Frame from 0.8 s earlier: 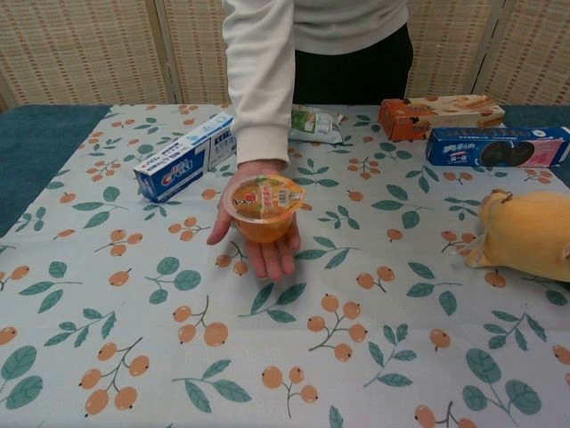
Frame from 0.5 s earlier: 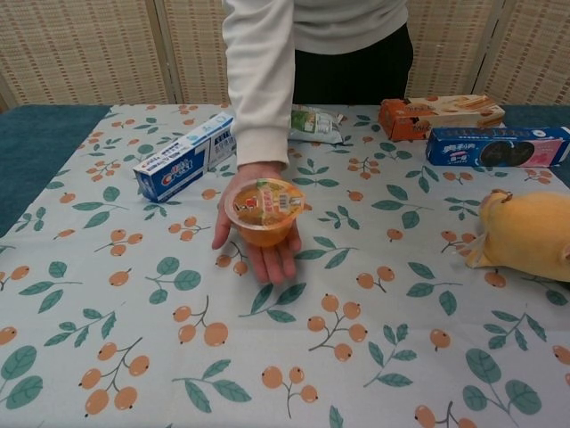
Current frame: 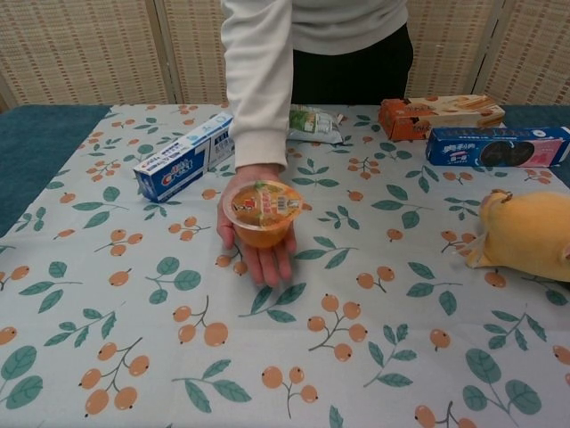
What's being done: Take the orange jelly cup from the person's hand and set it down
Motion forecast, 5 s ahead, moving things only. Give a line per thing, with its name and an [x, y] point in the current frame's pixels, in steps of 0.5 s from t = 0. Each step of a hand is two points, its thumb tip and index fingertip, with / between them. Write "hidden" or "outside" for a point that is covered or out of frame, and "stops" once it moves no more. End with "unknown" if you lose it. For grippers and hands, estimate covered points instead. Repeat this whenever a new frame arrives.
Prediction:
orange jelly cup: [263, 213] [261, 209] [260, 206] [260, 207] [258, 206] [260, 208] [231, 179] [174, 206] [131, 231] [123, 229] [118, 229]
person's hand: [229, 247]/[258, 283] [229, 244]/[255, 278] [230, 242]/[253, 275] [230, 242]/[253, 275] [230, 241]/[250, 274] [232, 241]/[256, 276] [230, 241]/[254, 274] [228, 239]/[251, 272] stops
five-fingered robot hand: outside outside [164, 207]/[239, 135] [229, 226]/[304, 167] [252, 235]/[322, 182] [258, 238]/[299, 206] [232, 210]/[270, 178] [175, 236]/[213, 205] [133, 260]/[170, 231] [113, 258]/[178, 196] [20, 187]/[66, 111]

